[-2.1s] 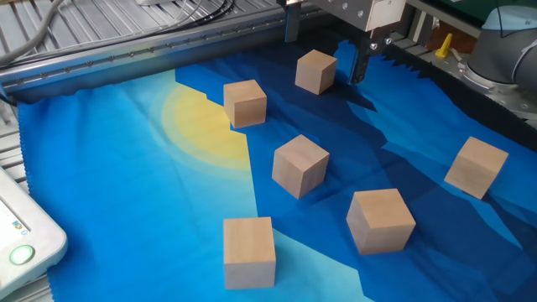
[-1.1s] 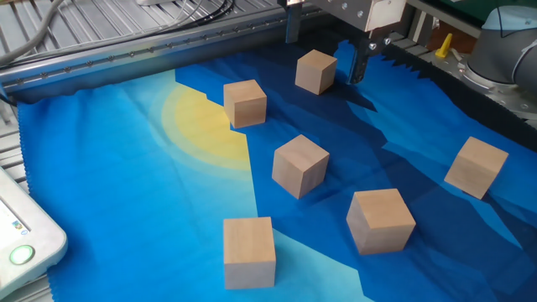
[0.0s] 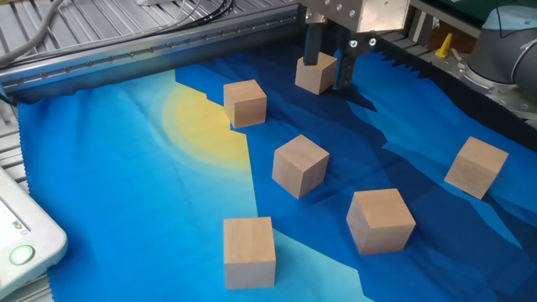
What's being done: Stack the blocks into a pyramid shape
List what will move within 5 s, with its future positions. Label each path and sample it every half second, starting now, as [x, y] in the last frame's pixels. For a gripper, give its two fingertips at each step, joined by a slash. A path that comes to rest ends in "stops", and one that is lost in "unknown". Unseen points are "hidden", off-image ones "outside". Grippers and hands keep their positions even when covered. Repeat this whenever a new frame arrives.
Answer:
gripper: [328, 70]/[325, 68] [329, 70]/[326, 68] [332, 73]/[328, 70] [345, 83]/[341, 81] [384, 98]/[379, 96] [403, 99]/[399, 96] [402, 100]/[397, 98] [392, 97]/[387, 95] [387, 96]/[382, 94] [367, 97]/[362, 94] [358, 101]/[353, 99]

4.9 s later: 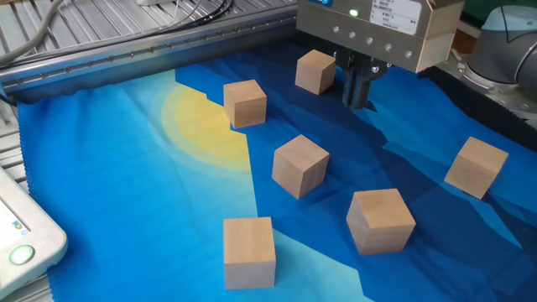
wooden cube: [380, 221] [380, 221] [380, 221] [380, 221] [380, 221] [380, 221] [380, 221] [380, 221] [380, 221] [377, 218] [365, 206]
gripper: [358, 101]/[353, 99] [361, 106]/[356, 104] [369, 113]/[364, 111] [360, 86]/[356, 84] [352, 76]/[348, 74] [348, 80]/[343, 77] [330, 187]/[325, 183] [410, 299]/[404, 294] [427, 262]/[422, 258] [413, 234]/[409, 230] [401, 207]/[397, 203]

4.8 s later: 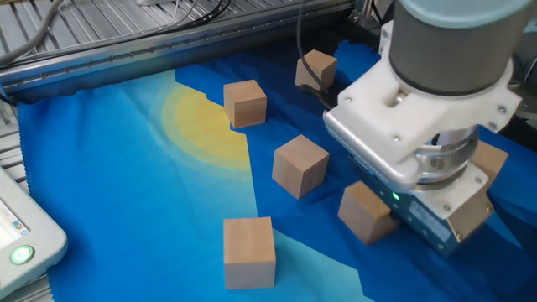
wooden cube: [369, 210] [358, 201] [349, 195] [349, 194] [348, 194] [346, 190] [342, 186] [335, 182] [332, 179] stops
gripper: [408, 220]/[404, 216] [398, 202]/[393, 198] [370, 205]/[366, 201] [382, 213]/[377, 209] [390, 197]/[386, 194] [389, 188]/[384, 185] [380, 184]/[375, 182] [370, 185]/[365, 183] [362, 183]/[357, 181] [368, 208]/[363, 205] [315, 203]/[309, 201]

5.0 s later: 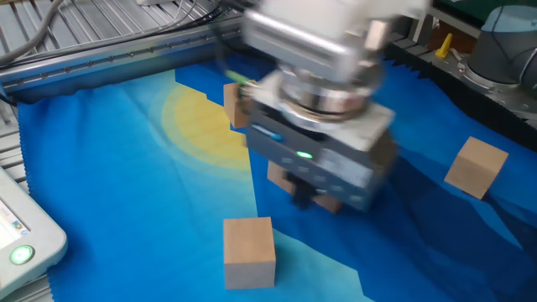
gripper: [315, 204]/[310, 201] [252, 180]/[247, 177] [248, 168]/[244, 166] [271, 166]/[267, 164] [280, 163]/[275, 161] [287, 158]/[283, 156] [282, 157]/[278, 155] [289, 164]/[285, 162] [327, 183]/[322, 181] [367, 204]/[362, 202] [374, 208]/[369, 205]

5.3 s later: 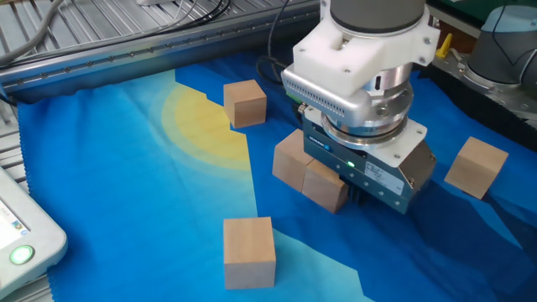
wooden cube: [331, 179] [330, 179] [326, 179] [321, 179] stops
wooden cube: [300, 161] [299, 161] [297, 159] [294, 157] stops
gripper: [362, 196]/[358, 193] [355, 193]/[351, 190] [348, 193]/[343, 190] [335, 193]/[331, 190] [336, 196]/[332, 193] [354, 192]/[350, 189] [364, 177]/[359, 175] [369, 180]/[364, 178] [359, 192]/[355, 189] [353, 188]/[349, 186] [350, 185]/[346, 182]

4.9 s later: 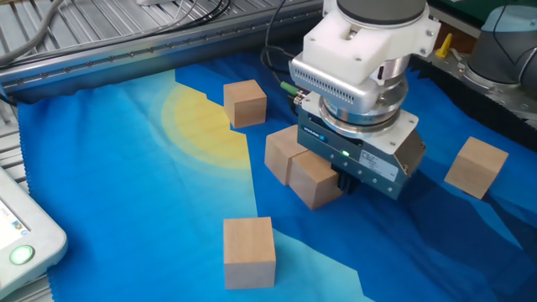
gripper: [351, 185]/[346, 183] [349, 185]/[345, 182] [350, 186]/[346, 183] [352, 198]/[348, 196] [315, 203]/[311, 200] [252, 186]/[248, 183] [246, 163]/[242, 160] [249, 154]/[245, 151] [262, 148]/[258, 146] [269, 147]/[265, 145] [273, 146]/[269, 144]

